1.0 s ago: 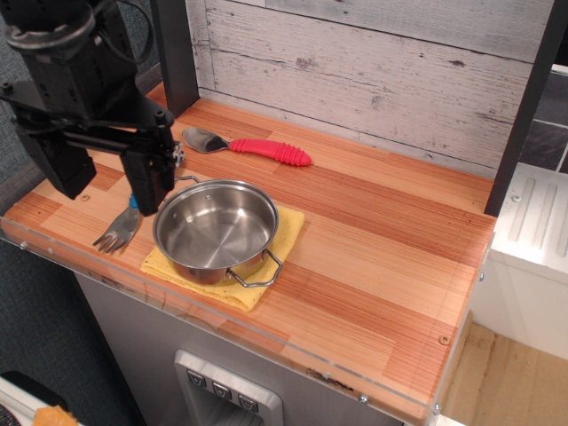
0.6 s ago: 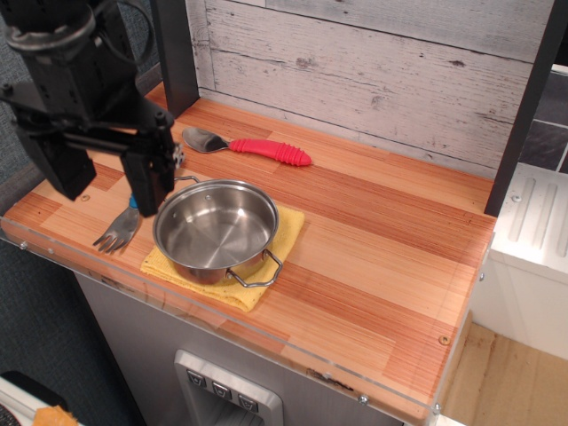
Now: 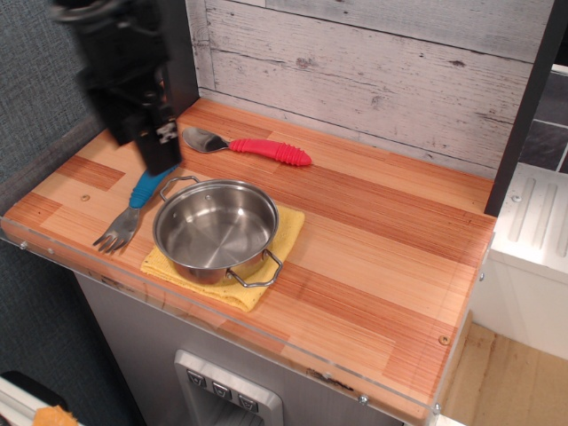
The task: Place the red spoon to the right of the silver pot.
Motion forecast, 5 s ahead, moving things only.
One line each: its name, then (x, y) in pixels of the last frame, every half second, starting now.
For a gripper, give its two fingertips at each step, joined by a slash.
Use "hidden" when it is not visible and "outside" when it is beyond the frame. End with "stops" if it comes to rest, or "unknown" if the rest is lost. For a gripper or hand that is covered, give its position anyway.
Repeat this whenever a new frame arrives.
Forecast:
red-handled spoon: (247, 146) (247, 146) (247, 146) (247, 146) (247, 146) (248, 143) (247, 148) (245, 129) (241, 132) (257, 171) (286, 211)
black robot gripper: (125, 140)/(162, 170) (190, 112)/(208, 143) (250, 109)/(241, 142) (263, 120)/(250, 152) (267, 138)/(255, 170) (267, 144)/(258, 161) (268, 149)/(260, 163) (267, 131)/(262, 145) (262, 130)/(270, 144) (265, 159)/(293, 175) (284, 194)/(319, 205)

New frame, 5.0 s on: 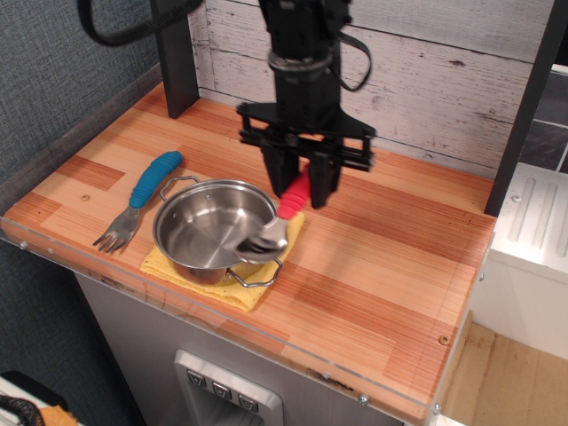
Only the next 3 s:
red-handled spoon: (286, 211) (310, 229) (331, 255) (332, 276) (332, 284) stops
black robot gripper: (284, 194)/(319, 205) (307, 212)/(342, 223) (326, 237)/(362, 248) (326, 258)/(361, 269) (326, 267)/(360, 279) (310, 256)/(369, 274) (303, 216)/(369, 234)

